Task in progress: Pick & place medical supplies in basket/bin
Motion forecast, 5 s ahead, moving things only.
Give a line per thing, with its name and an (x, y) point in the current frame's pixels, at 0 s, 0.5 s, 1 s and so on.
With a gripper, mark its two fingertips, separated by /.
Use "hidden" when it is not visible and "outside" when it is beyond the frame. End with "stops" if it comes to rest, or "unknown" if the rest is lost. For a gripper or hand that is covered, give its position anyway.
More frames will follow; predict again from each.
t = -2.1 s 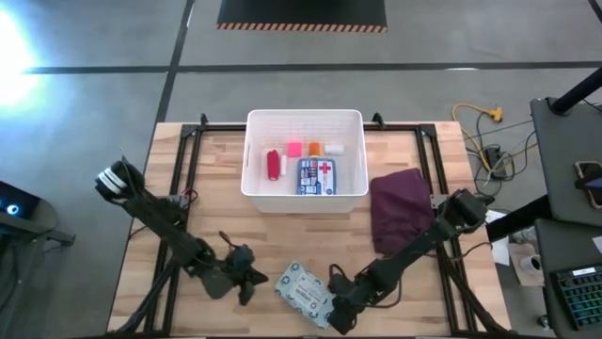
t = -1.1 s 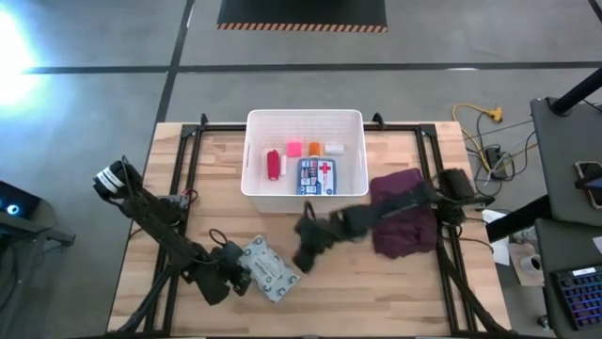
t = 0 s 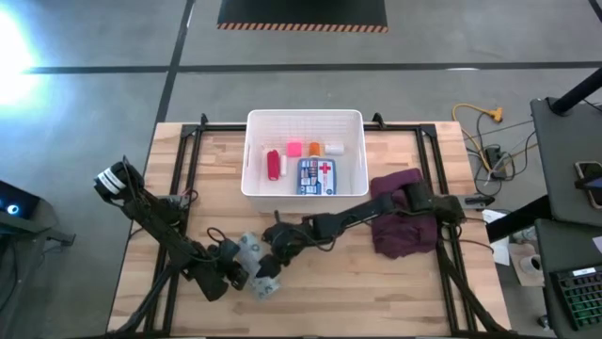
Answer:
light blue patterned packet: (257, 266) (254, 264) (255, 253) (262, 208) (307, 181) (316, 175) stops
robot's left gripper: (244, 268)/(244, 268) (248, 266)/(248, 266) (242, 264)/(242, 264) (218, 256)/(218, 256) (232, 240)/(232, 240) (264, 233)/(264, 233) (231, 190)/(231, 190) (209, 176)/(209, 177) (198, 170)/(198, 170) (207, 178)/(207, 178) (217, 193)/(217, 193)
robot's right gripper: (257, 278)/(266, 270) (256, 274)/(264, 268) (258, 267)/(263, 262) (265, 224)/(270, 217) (306, 160)/(319, 154) (332, 177)/(344, 162) (378, 185)/(385, 173) (376, 183)/(373, 169) (390, 187)/(387, 173) stops

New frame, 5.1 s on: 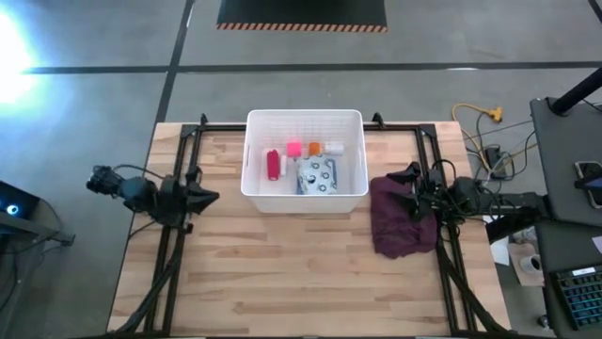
robot's left gripper: (219, 196)/(219, 196) (227, 197)/(227, 197) (234, 203)/(234, 203) (237, 196)/(237, 196) (238, 201)/(238, 201) stops

